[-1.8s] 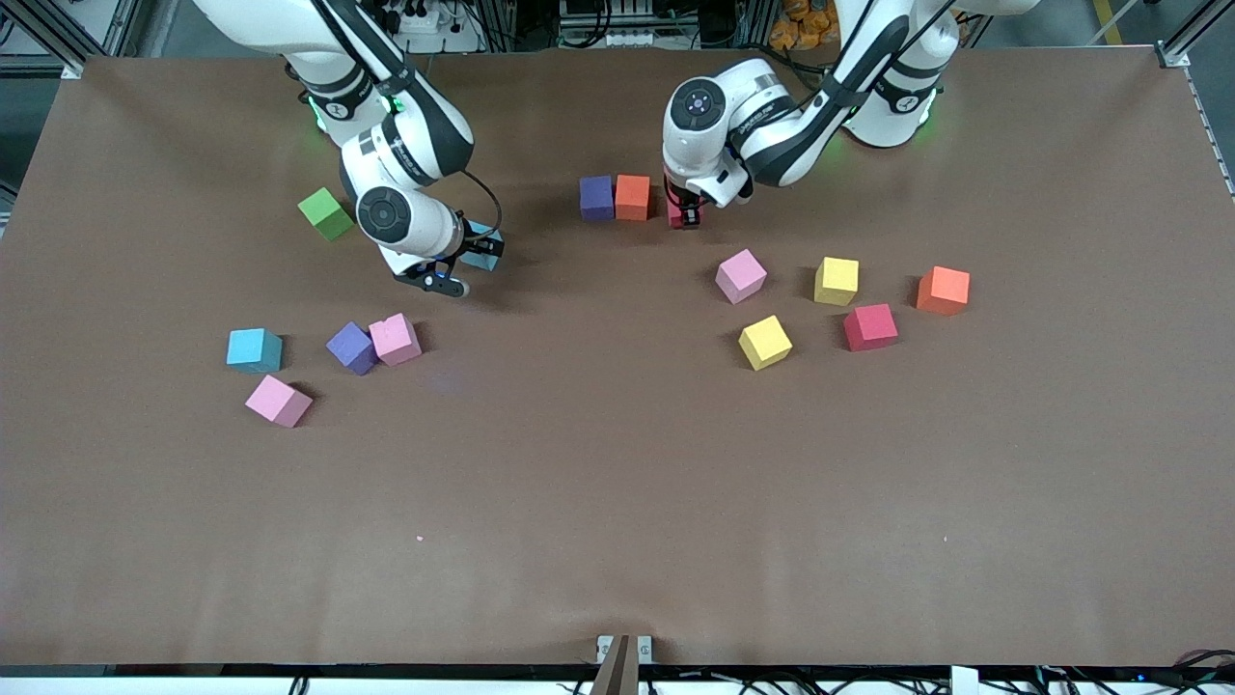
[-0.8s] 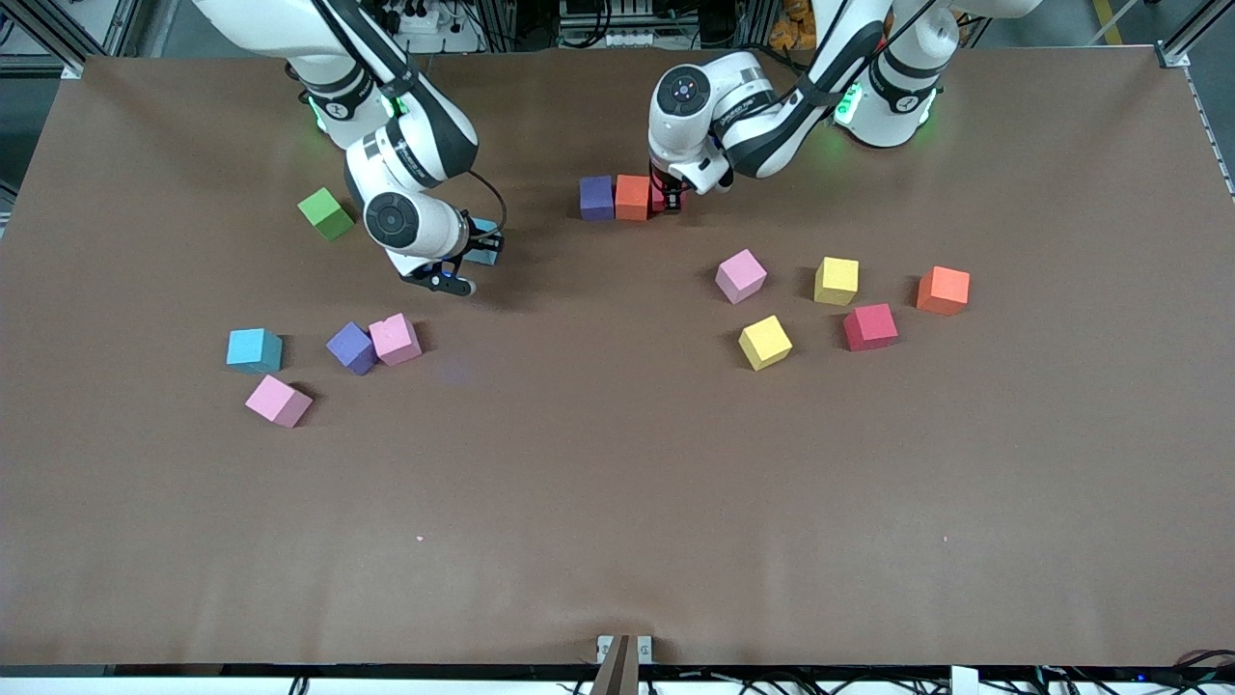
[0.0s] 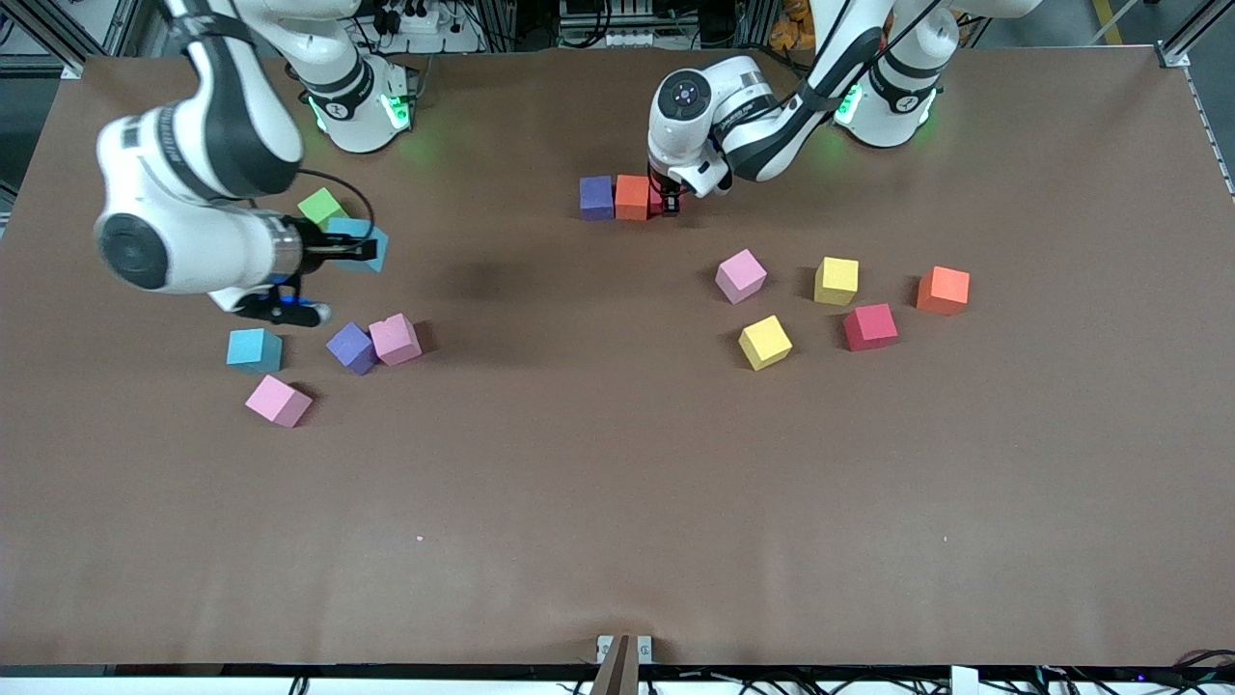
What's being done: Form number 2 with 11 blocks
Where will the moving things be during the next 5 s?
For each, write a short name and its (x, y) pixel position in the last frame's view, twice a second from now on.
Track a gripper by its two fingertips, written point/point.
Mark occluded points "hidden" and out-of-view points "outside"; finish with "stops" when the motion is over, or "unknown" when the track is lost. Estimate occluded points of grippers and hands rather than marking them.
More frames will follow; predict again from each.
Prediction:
light blue block: (357, 245) (345, 259) (312, 263) (259, 259) (308, 256) (380, 253) (458, 256) (502, 263) hidden hidden hidden
robot's left gripper: (666, 208)/(665, 180) (665, 212)/(663, 185) (665, 214)/(664, 186) (664, 217)/(663, 185) (671, 223)/(669, 178) (670, 224)/(669, 179) (675, 253)/(679, 205) (726, 329)/(738, 280) (781, 376)/(804, 329) (754, 369)/(785, 328) (743, 357)/(780, 323)
robot's right gripper: (342, 240)/(375, 244) (328, 255)/(363, 258) (294, 257)/(332, 260) (236, 255)/(277, 255) (254, 261)/(295, 257) (360, 247)/(401, 237) (437, 248)/(476, 238) (496, 251)/(535, 244) (587, 259)/(622, 255) (619, 270)/(651, 267) (635, 264)/(665, 260)

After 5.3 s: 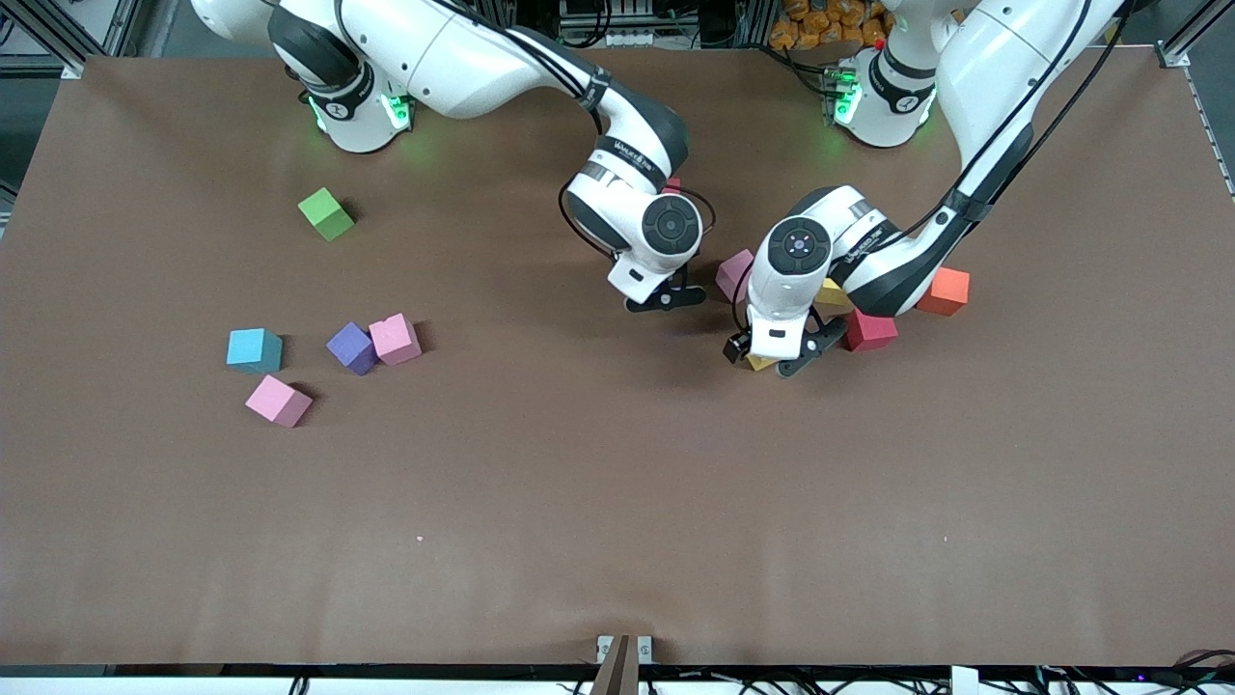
yellow block: (764, 342) (768, 342) (770, 342) (772, 342) (772, 342) (772, 342) (772, 342) (772, 342) (763, 340) (726, 330) (691, 320)
robot's left gripper: (741, 356)/(779, 324) (766, 356)/(806, 327) (783, 363)/(821, 332) (776, 366)/(809, 331) (769, 363)/(799, 326) (761, 357)/(791, 320) (760, 356)/(789, 319) (762, 358)/(792, 322) (765, 353)/(784, 331) (733, 352)/(753, 333) (679, 320)/(705, 309)
robot's right gripper: (636, 260)/(666, 256) (639, 248)/(669, 244) (644, 245)/(674, 243) (648, 235)/(677, 232) (644, 230)/(672, 227) (649, 232)/(677, 230) (650, 232)/(678, 229) (639, 228)/(685, 224) (610, 222)/(664, 222) (462, 235)/(522, 252) (325, 224)/(386, 257)

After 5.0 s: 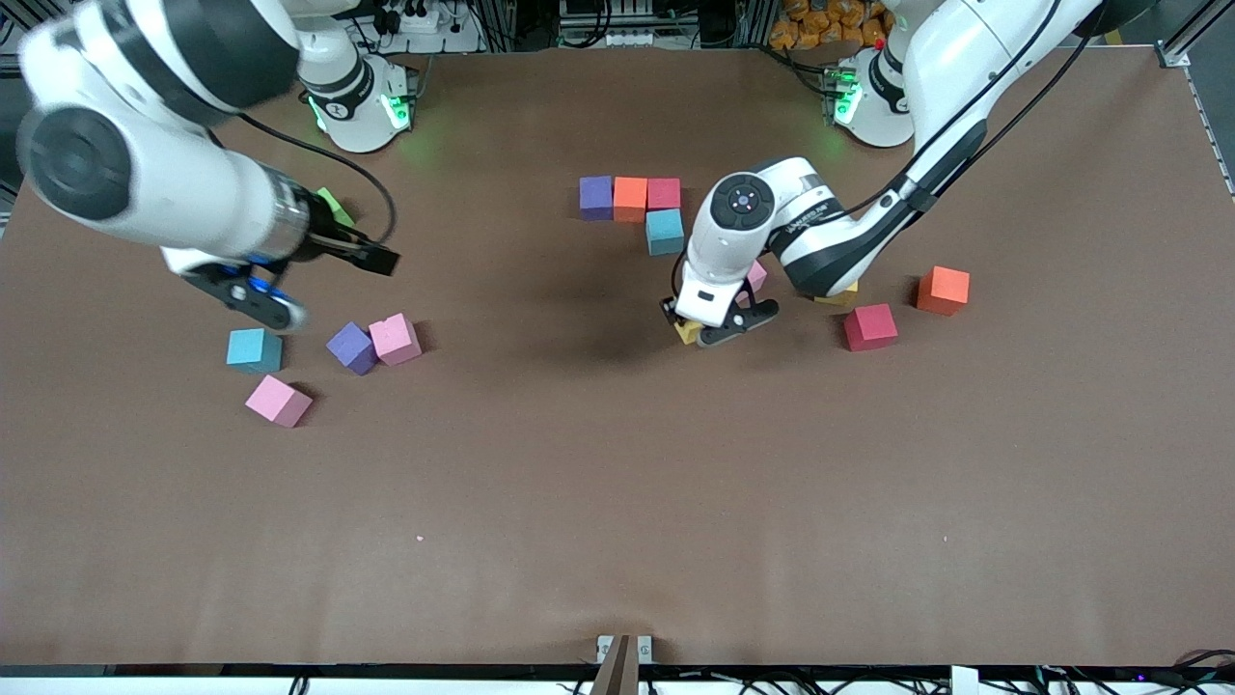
yellow block: (691, 320) hidden hidden hidden hidden hidden hidden hidden hidden (666, 263) (666, 263)
robot's left gripper: (680, 321)/(706, 310) (663, 292)/(692, 288) (664, 278)/(692, 276) (656, 268)/(683, 266) (654, 266)/(681, 264) (650, 263)/(682, 262) (642, 269)/(689, 265) (670, 287)/(719, 273) (724, 275)/(770, 255) (726, 280)/(766, 253) (729, 290)/(767, 261)
robot's right gripper: (330, 226)/(391, 257) (185, 223)/(251, 245) (118, 241)/(192, 246) (112, 256)/(189, 259) (112, 256)/(189, 258) (112, 256)/(189, 258) (113, 256)/(190, 258) (133, 250)/(211, 250) (230, 257)/(299, 249) (296, 290)/(354, 281) (346, 356)/(399, 345)

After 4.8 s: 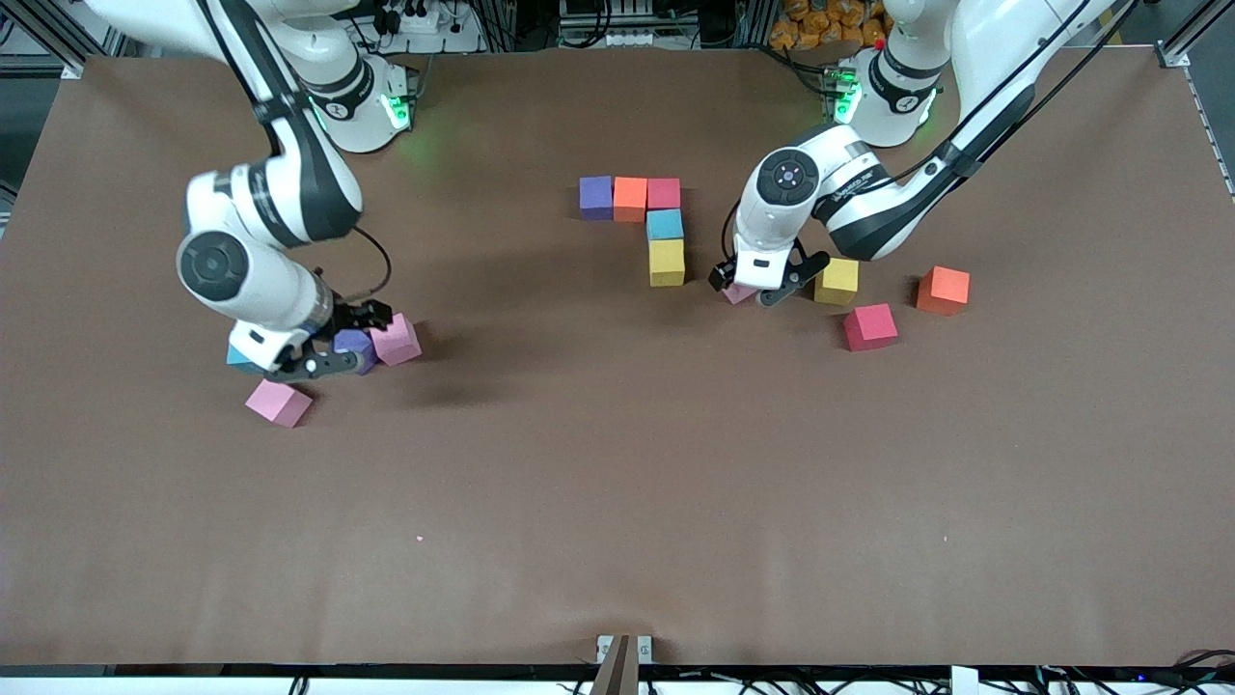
pink block: (396, 338) (396, 338) (396, 338) (397, 339) (398, 339) (408, 333) (445, 303) (483, 272) (514, 248) (529, 242) (562, 243)
pink block: (739, 276) (739, 276) (739, 276) (739, 277) (739, 277) (740, 281) (745, 295) (750, 310) (758, 325) (766, 336) (765, 336)
robot's left gripper: (726, 285)/(765, 256) (726, 291)/(762, 262) (717, 289)/(752, 260) (722, 299)/(756, 269) (716, 295)/(751, 266) (718, 296)/(753, 266) (723, 291)/(745, 272) (736, 300)/(756, 278) (756, 335)/(771, 310) (767, 347)/(780, 321) (766, 347)/(779, 320)
robot's right gripper: (326, 335)/(381, 325) (364, 366)/(415, 354) (373, 368)/(422, 355) (375, 359)/(422, 346) (373, 348)/(418, 336) (378, 345)/(408, 337) (402, 320)/(435, 318) (455, 260)/(485, 273) (509, 237)/(524, 267) (523, 231)/(534, 261) (551, 228)/(561, 259)

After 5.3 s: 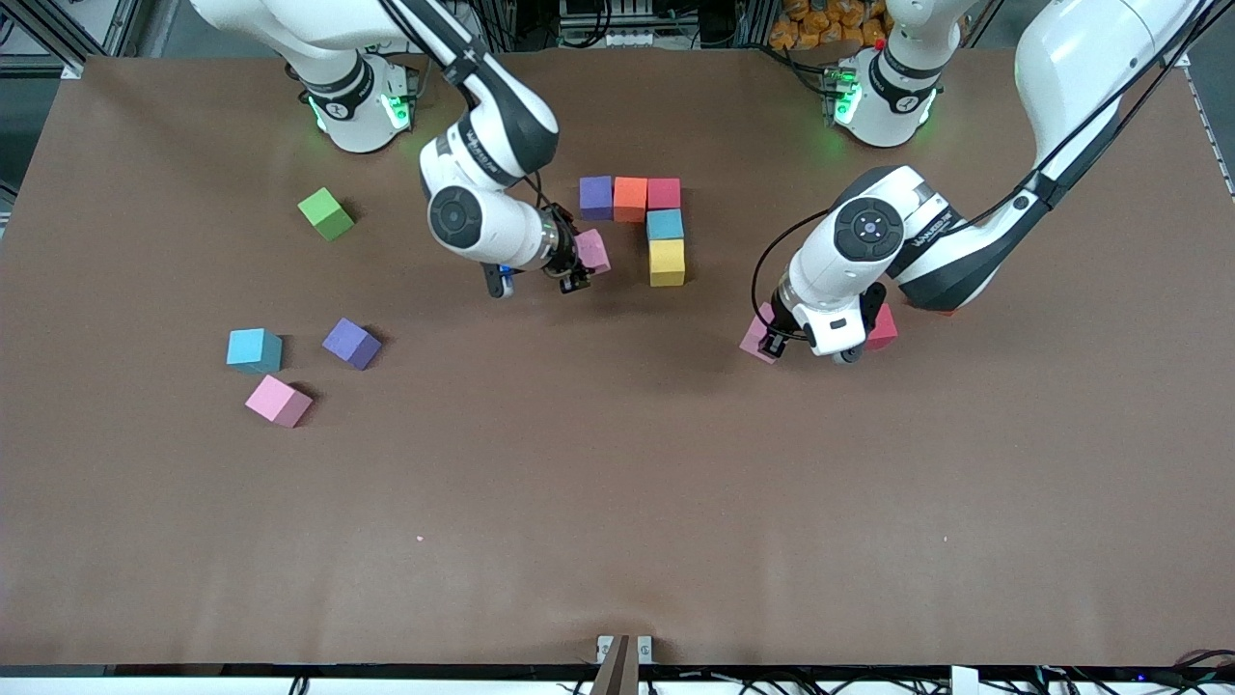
pink block: (589, 253) (604, 256) (617, 261) (618, 266) (619, 266) (618, 267) (622, 268) stops
robot's right gripper: (582, 240)/(590, 270) (608, 239)/(617, 267) (612, 249)/(618, 277) (617, 253)/(621, 282) (618, 253)/(621, 281) (618, 256)/(618, 284) (622, 259)/(621, 287) (626, 256)/(626, 284) stops

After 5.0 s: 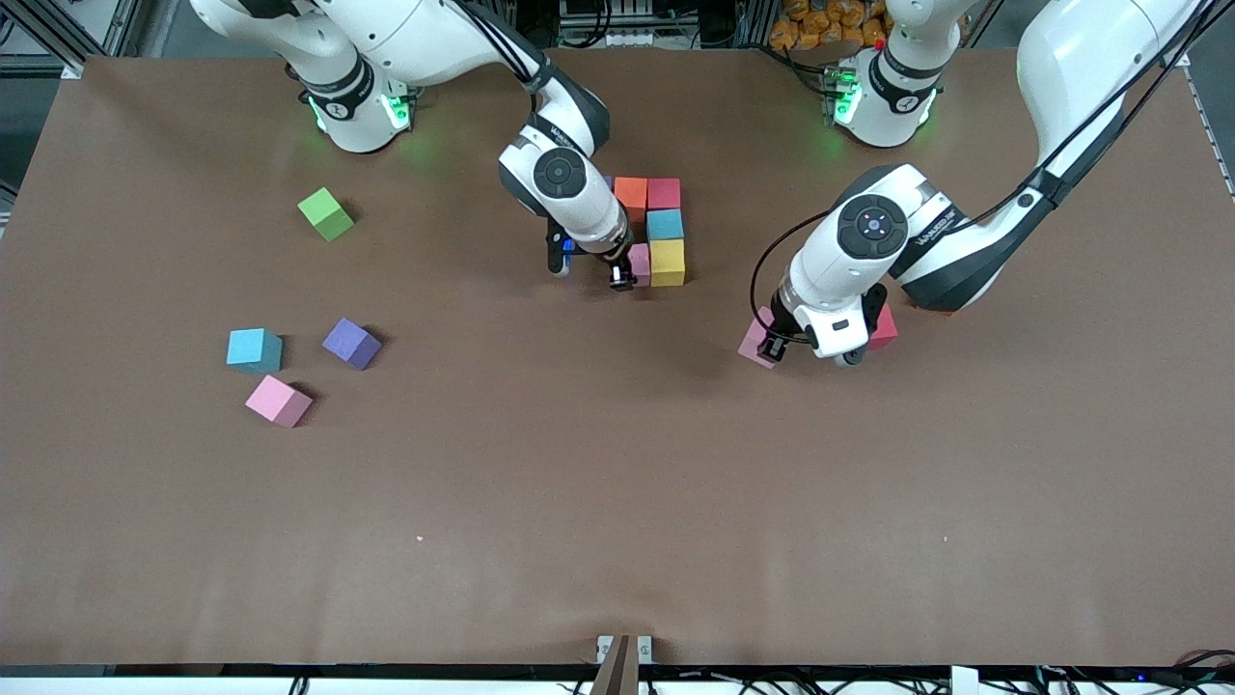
pink block: (764, 338) (756, 334) (739, 323) (721, 312) (703, 301) (634, 270) (594, 264) stops
robot's left gripper: (765, 351)/(777, 324) (755, 346)/(766, 319) (733, 336)/(742, 308) (714, 322)/(722, 294) (702, 313)/(709, 284) (636, 282)/(639, 253) (595, 272)/(595, 244) (590, 263)/(589, 236) (597, 271)/(596, 244) (594, 273)/(593, 244) (598, 281)/(597, 245)
robot's right gripper: (630, 254)/(632, 282) (628, 244)/(630, 288) (631, 241)/(634, 287) (621, 238)/(624, 286) (575, 252)/(588, 302) (478, 245)/(517, 287) (338, 263)/(397, 282) (170, 276)/(236, 282) (140, 293)/(209, 292) (143, 292)/(212, 290) (132, 289)/(200, 287)

